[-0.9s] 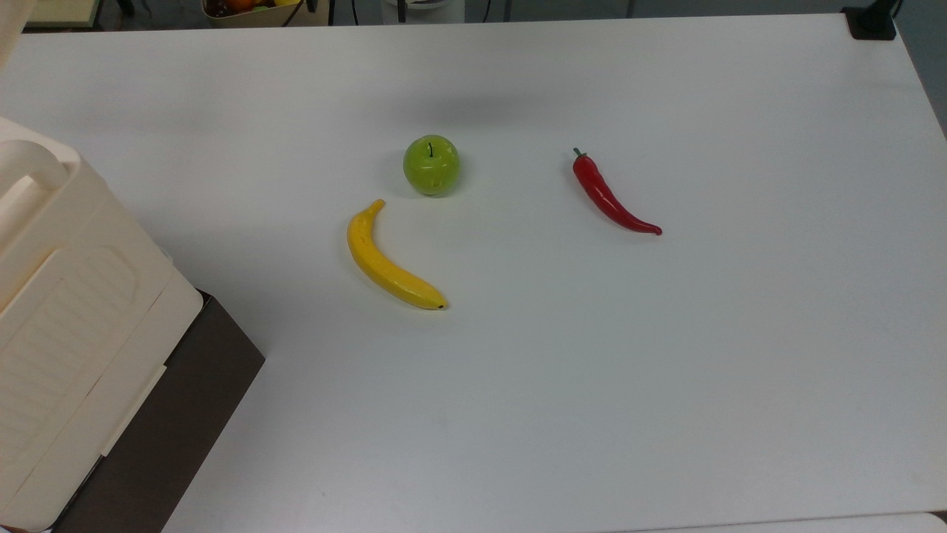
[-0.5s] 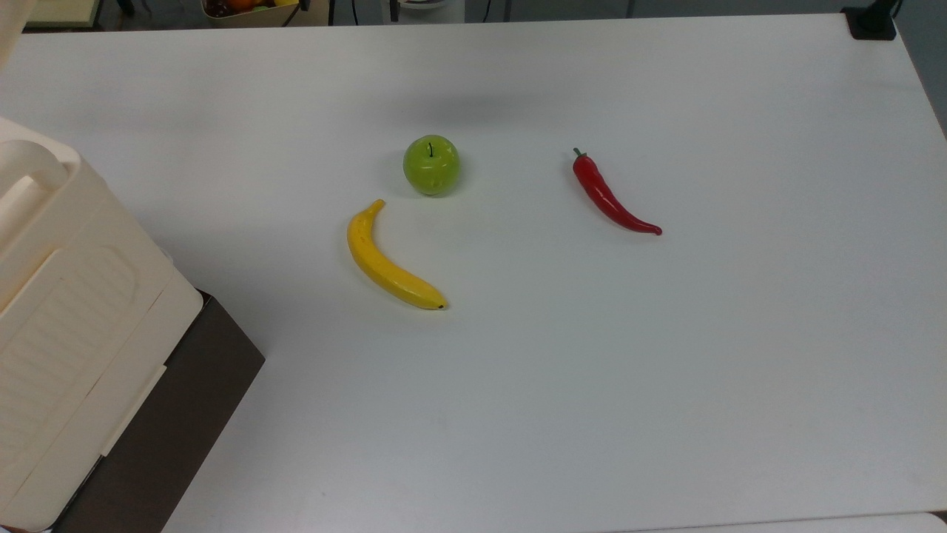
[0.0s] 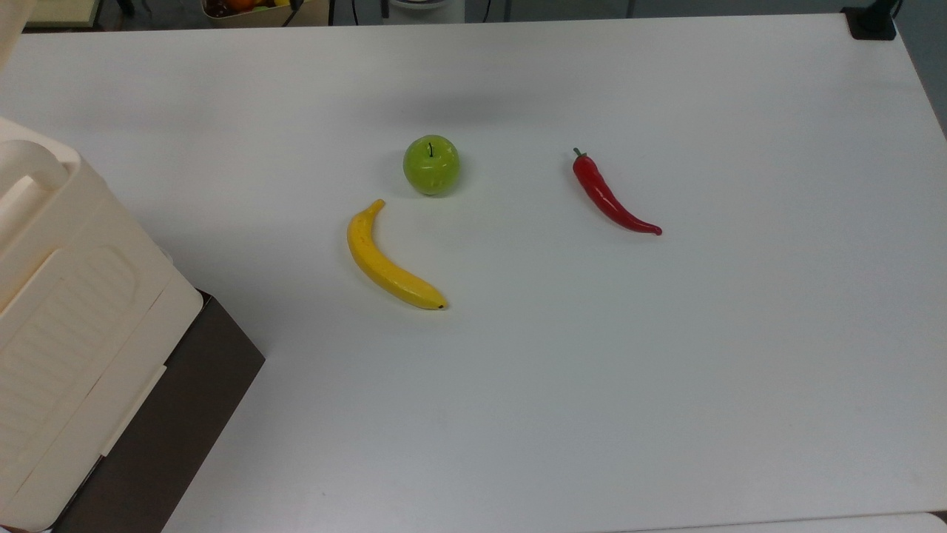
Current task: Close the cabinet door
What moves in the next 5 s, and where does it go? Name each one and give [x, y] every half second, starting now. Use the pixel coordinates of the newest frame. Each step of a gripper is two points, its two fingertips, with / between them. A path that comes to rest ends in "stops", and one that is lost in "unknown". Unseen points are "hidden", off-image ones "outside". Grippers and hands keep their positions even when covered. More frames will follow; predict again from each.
cream plastic cabinet door: [7, 30] [7, 30] [7, 30] [7, 30] [7, 30] [7, 30] [7, 30] [17, 37] [64, 51] [77, 122] hidden
gripper: [300, 9]/[382, 16] [299, 17]/[327, 19] outside outside outside outside outside outside outside [0, 75]/[1, 75] outside

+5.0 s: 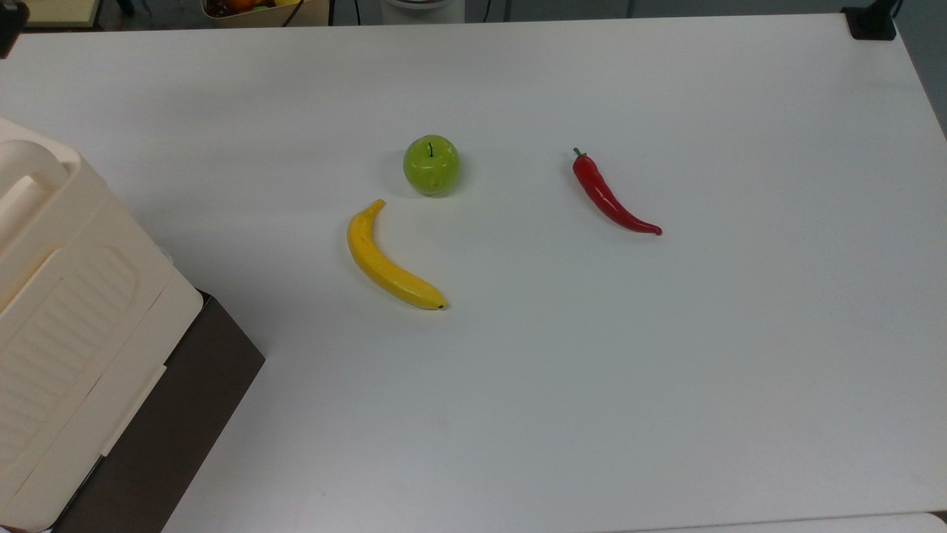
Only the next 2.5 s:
gripper: outside outside [155, 93]/[156, 93] [292, 46]/[293, 46] [337, 14]/[342, 14] [304, 7]/[365, 12]

